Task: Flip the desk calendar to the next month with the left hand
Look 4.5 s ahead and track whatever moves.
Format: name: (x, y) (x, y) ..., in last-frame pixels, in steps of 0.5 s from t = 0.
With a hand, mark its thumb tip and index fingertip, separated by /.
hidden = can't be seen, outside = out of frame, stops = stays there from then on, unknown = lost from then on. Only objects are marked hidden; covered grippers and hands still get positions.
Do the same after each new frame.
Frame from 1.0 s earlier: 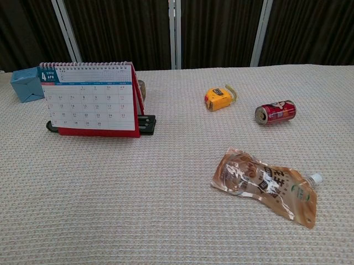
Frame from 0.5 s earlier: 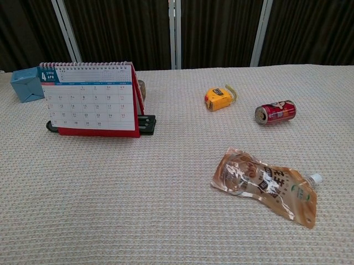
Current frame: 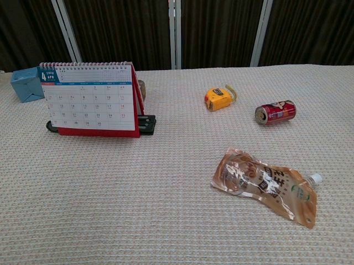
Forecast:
red and white desk calendar: (92, 100) (92, 100) (92, 100) (92, 100) (92, 100) (91, 82) (88, 80) (91, 88) (92, 97) (91, 100)
left robot hand: outside outside (25, 155)/(43, 123) (40, 153)/(54, 123) (57, 149)/(70, 117) (62, 104)/(76, 73) (49, 68)/(58, 18) (51, 99)/(70, 48) (48, 102)/(69, 52) (43, 99)/(63, 50)

